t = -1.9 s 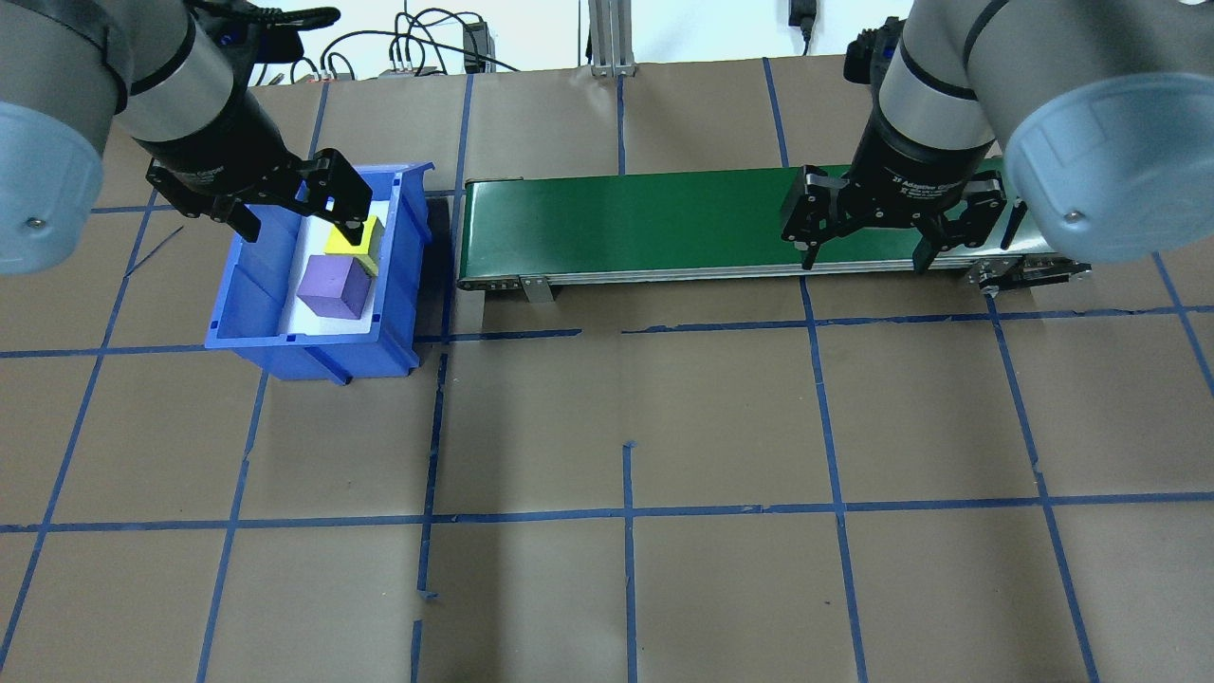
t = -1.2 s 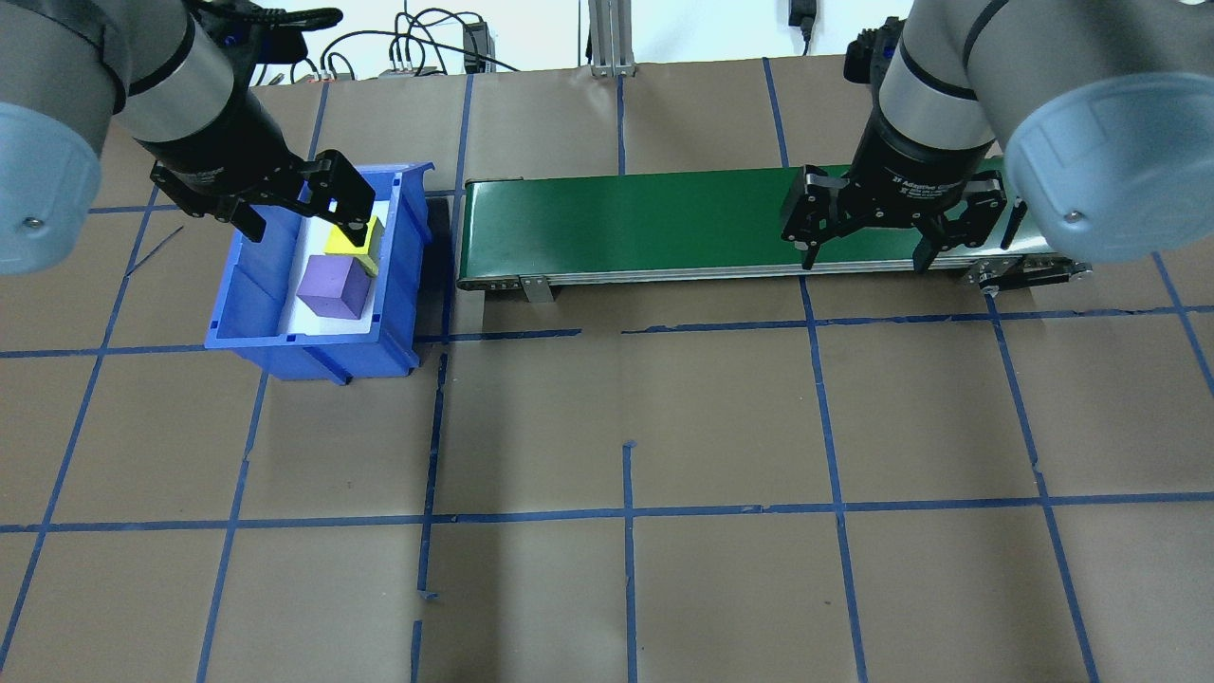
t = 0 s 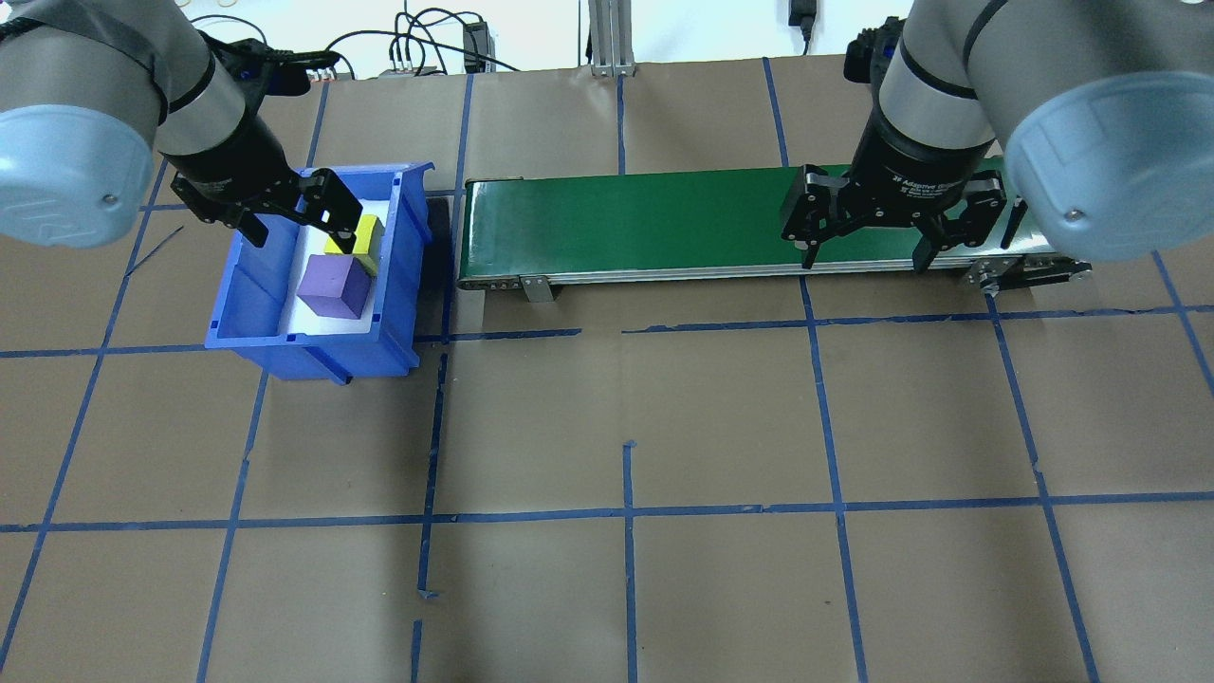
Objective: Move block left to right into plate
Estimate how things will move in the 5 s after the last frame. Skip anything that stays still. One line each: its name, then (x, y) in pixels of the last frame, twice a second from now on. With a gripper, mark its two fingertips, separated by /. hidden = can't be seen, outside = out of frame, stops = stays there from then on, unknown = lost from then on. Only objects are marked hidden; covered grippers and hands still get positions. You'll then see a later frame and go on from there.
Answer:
purple cube: (334, 286) (334, 286) (334, 286) (334, 286) (334, 286) (334, 286) (329, 273) (303, 220) (417, 196) (462, 219) (488, 231)
robot's left gripper: (253, 226)/(330, 235) (263, 228)/(331, 236) (290, 275)/(354, 281) (300, 284)/(362, 291) (297, 277)/(359, 284) (330, 288)/(345, 289) (308, 253)/(324, 256) (297, 180)/(317, 184) (405, 185)/(423, 190) (442, 208)/(480, 220) (439, 215)/(499, 232)

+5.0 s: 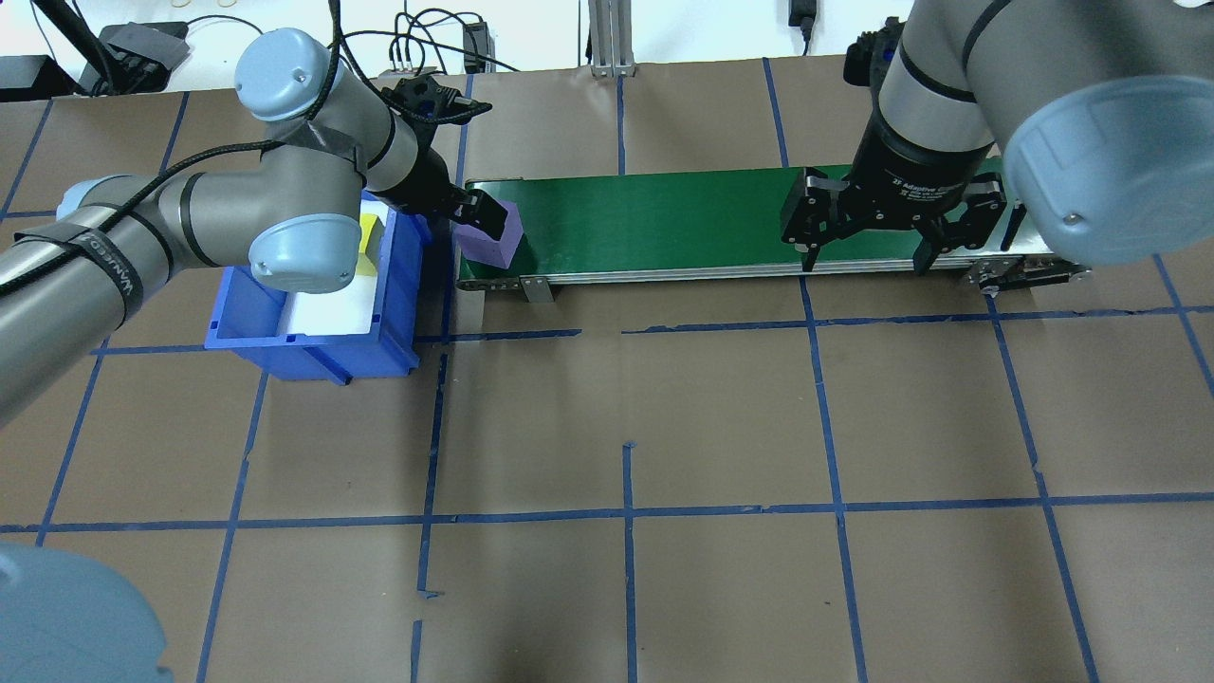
purple cube: (488, 231) (513, 230) (539, 228) (563, 226) (588, 226) (611, 224) (637, 224) (664, 222) (688, 220) (713, 220) (738, 218)
yellow cube: (353, 243) (353, 243) (353, 243) (353, 243) (353, 243) (353, 243) (353, 243) (342, 221) (323, 134) (387, 143) (450, 188)
robot's left gripper: (440, 215)/(499, 232) (404, 182)/(468, 201) (305, 160)/(372, 178) (292, 188)/(355, 203) (307, 215)/(367, 229) (312, 224)/(371, 237) (338, 235)/(360, 240) (329, 212)/(349, 216) (307, 125)/(331, 132) (377, 129)/(400, 138) (440, 180)/(460, 188)
robot's right gripper: (809, 262)/(913, 267) (809, 262)/(913, 267) (809, 261)/(913, 266) (809, 252)/(912, 255) (809, 249)/(911, 245) (820, 240)/(921, 235) (836, 234)/(939, 230) (876, 227)/(977, 223) (939, 204)/(1041, 205) (1022, 147)/(1123, 152) (972, 170)/(1054, 178)

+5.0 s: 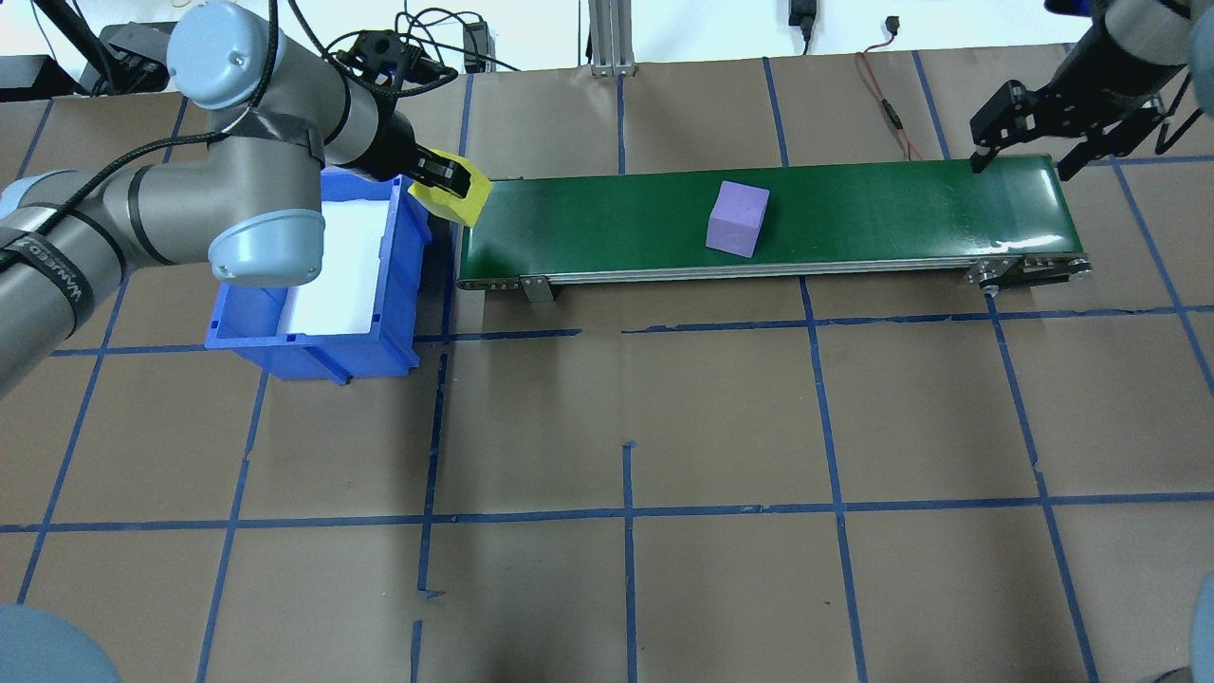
purple cube: (738, 218) (757, 218) (784, 216) (804, 216) (841, 214) (865, 213) (879, 212) (925, 194) (1089, 224) (1201, 249) hidden
yellow cube: (450, 188) (463, 203) (480, 218) (494, 223) (530, 227) (552, 226) (580, 226) (601, 224) (629, 223) (655, 221) (679, 220)
robot's left gripper: (439, 179)/(459, 187) (454, 197)/(476, 206) (451, 198)/(502, 219) (454, 196)/(510, 221) (389, 168)/(455, 199) (289, 193)/(370, 230) (224, 233)/(311, 261) (195, 260)/(290, 272) (193, 281)/(294, 284) (258, 295)/(360, 293) (267, 295)/(369, 293)
robot's right gripper: (974, 168)/(1056, 176) (927, 201)/(997, 213) (910, 195)/(977, 212) (886, 182)/(955, 202) (840, 183)/(909, 202) (834, 193)/(896, 209) (856, 211)/(886, 218) (904, 193)/(933, 198) (1063, 203)/(1095, 205) outside outside

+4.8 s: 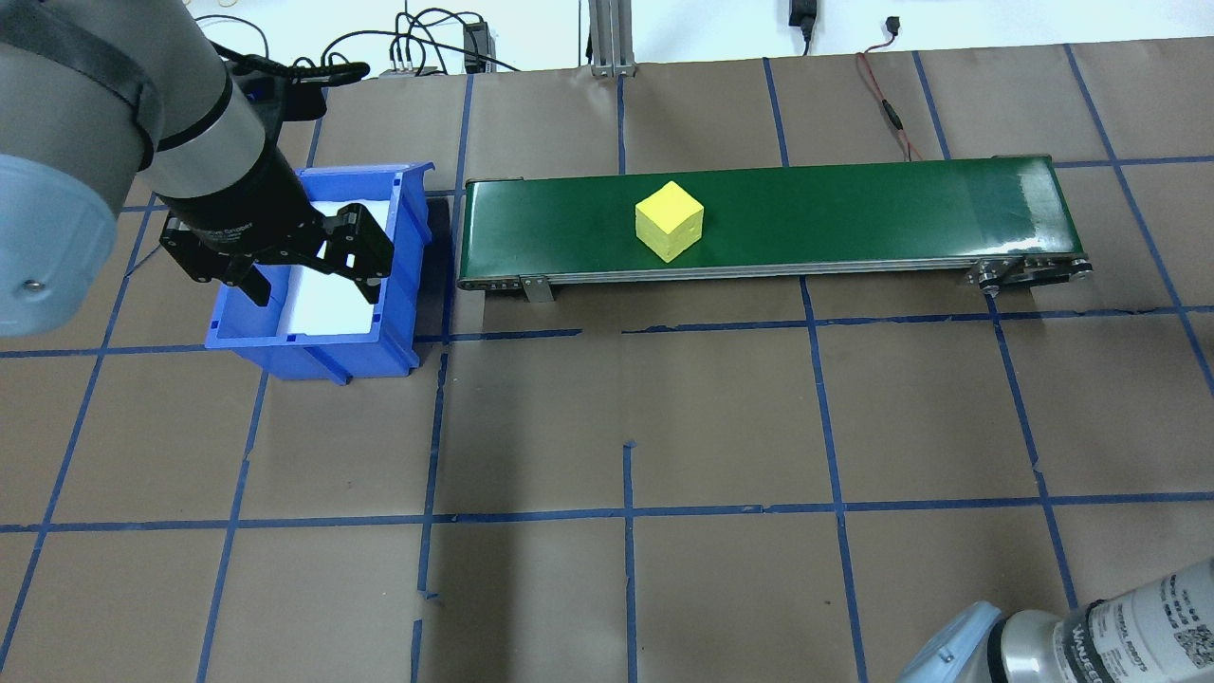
yellow cube: (670, 220) (699, 220) (721, 218) (748, 217) (775, 216) (801, 215) (825, 214) (847, 214) (872, 210) (933, 206) (1168, 230)
robot's right gripper: outside outside outside (1205, 240)/outside (1018, 194)/(1084, 184) (873, 181)/(934, 159) (820, 191)/(882, 172) (815, 210)/(870, 192) (854, 233)/(877, 222) (918, 209)/(944, 199) (1139, 244)/(1168, 242)

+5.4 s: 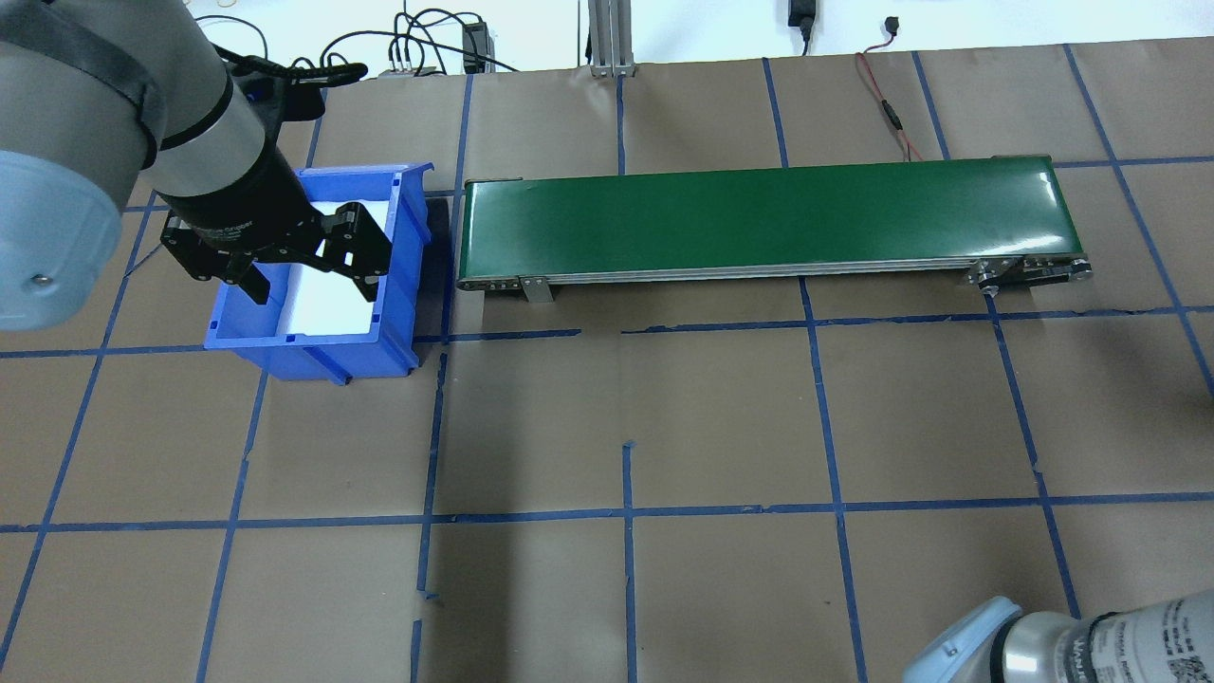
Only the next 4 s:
robot's right gripper: outside outside outside outside outside outside (1094, 214)/(1206, 223) (890, 205)/(1003, 219) (823, 201)/(933, 214)

